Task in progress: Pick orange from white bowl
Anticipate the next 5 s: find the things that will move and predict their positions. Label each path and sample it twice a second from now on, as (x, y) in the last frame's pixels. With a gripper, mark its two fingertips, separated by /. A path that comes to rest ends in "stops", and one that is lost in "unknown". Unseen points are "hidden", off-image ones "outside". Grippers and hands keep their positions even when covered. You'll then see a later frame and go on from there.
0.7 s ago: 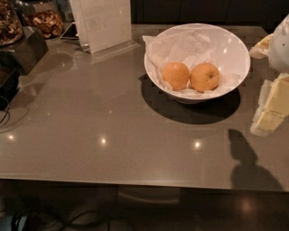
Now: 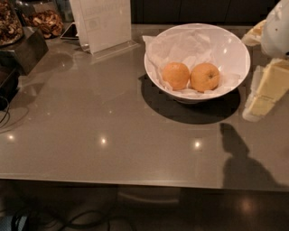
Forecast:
robot gripper: (249, 118)/(243, 41) (240, 104)/(238, 36) (230, 91)/(233, 31) (222, 82)/(228, 30) (217, 83)/(223, 35) (213, 83)/(219, 42) (209, 85)/(213, 50) (204, 88)/(206, 55) (199, 91)/(200, 60) (196, 92)/(197, 64) (196, 92)/(198, 65)

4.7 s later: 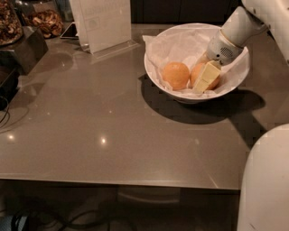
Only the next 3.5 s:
orange: (205, 77) (205, 77) (204, 77) (205, 77) (212, 70) (220, 62) (231, 60) (240, 59)
robot gripper: (196, 92)/(197, 65) (196, 91)/(198, 65) (195, 90)/(198, 66) (196, 89)/(199, 65) (202, 81)/(206, 59) (210, 72)/(214, 51) (222, 71)/(224, 47) (231, 71)/(233, 45)

